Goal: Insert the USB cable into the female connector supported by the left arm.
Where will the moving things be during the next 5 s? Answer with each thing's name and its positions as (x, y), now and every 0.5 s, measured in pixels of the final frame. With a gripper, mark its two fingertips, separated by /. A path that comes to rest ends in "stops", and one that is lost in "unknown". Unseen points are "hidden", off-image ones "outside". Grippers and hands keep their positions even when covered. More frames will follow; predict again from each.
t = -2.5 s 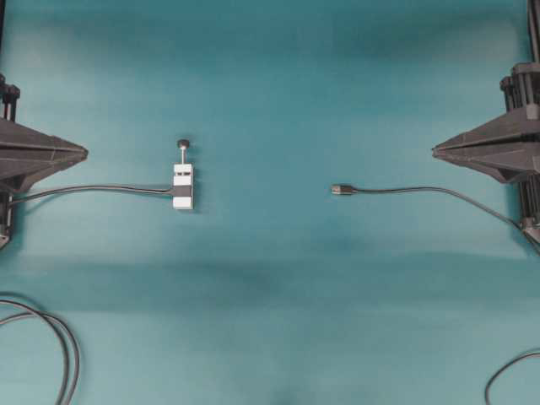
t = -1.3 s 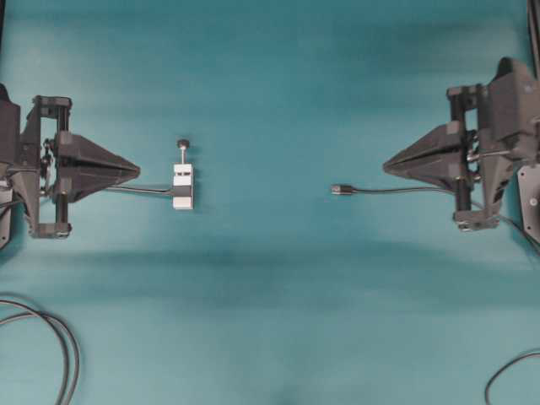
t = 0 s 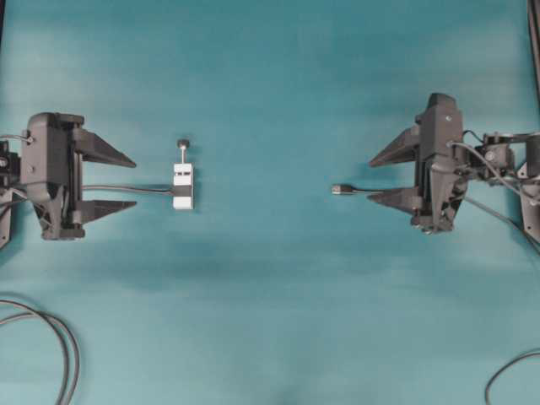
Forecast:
left gripper: (137, 165)/(137, 203) (138, 165)/(138, 203) (138, 166)/(138, 203) (138, 166)/(140, 202) (146, 167)/(149, 202) (154, 167)/(158, 202) (154, 167)/(158, 202) (154, 167)/(158, 202) (154, 167)/(157, 202) (152, 168)/(155, 203) (150, 169)/(153, 204)
right gripper: (369, 165)/(367, 197) (354, 171)/(351, 201) (348, 175)/(344, 199) (348, 170)/(343, 197) (350, 178)/(348, 200) (352, 186)/(353, 202) (348, 184)/(349, 200) (345, 182)/(345, 198) (342, 183)/(342, 196) (344, 184)/(344, 196) (351, 185)/(351, 195)

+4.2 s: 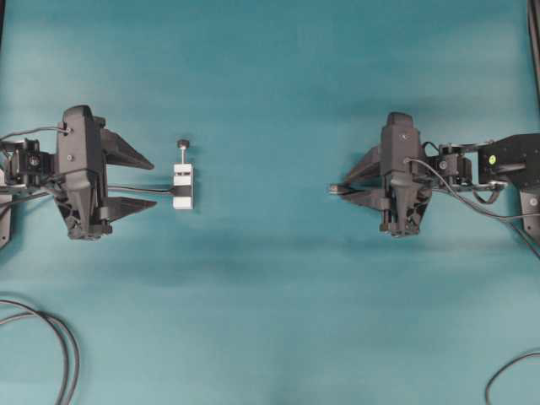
black USB cable plug: (340, 189) (347, 189) (354, 190) (338, 179) (319, 172) (284, 178) (250, 184) (226, 188) hidden hidden hidden
left gripper: (154, 167)/(157, 202) (151, 168)/(154, 203) (149, 170)/(152, 204) (144, 171)/(147, 206) (142, 171)/(144, 207) (152, 173)/(155, 207) (162, 174)/(165, 207) (166, 175)/(168, 208) (173, 173)/(174, 206) stops
right gripper: (340, 184)/(340, 196) (347, 185)/(347, 195) (353, 186)/(354, 195) (336, 175)/(337, 184) (316, 167)/(316, 177) (283, 174)/(283, 183) (249, 180)/(249, 189) (226, 183)/(226, 193) (220, 184)/(220, 193) (217, 184)/(217, 194) (214, 185)/(214, 194)

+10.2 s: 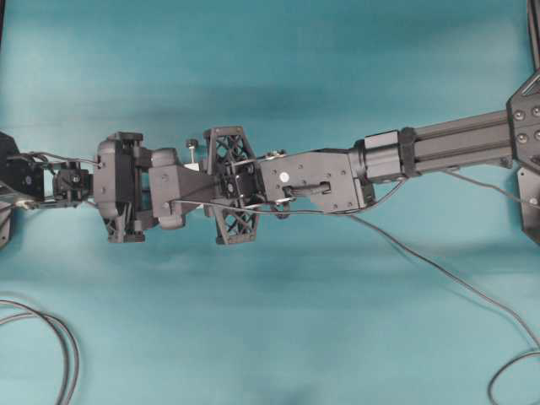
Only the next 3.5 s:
left gripper: (184, 174)/(185, 203) (178, 175)/(178, 210) (171, 175)/(171, 216) (150, 171)/(150, 211) (128, 166)/(128, 206) (113, 164)/(112, 205) (99, 162)/(97, 206) (88, 161)/(85, 206)
right gripper: (208, 186)/(209, 196) (213, 185)/(215, 202) (218, 184)/(221, 209) (265, 173)/(266, 199) (312, 162)/(311, 189) (361, 157)/(360, 184) (410, 154)/(411, 180) (451, 152)/(452, 177)

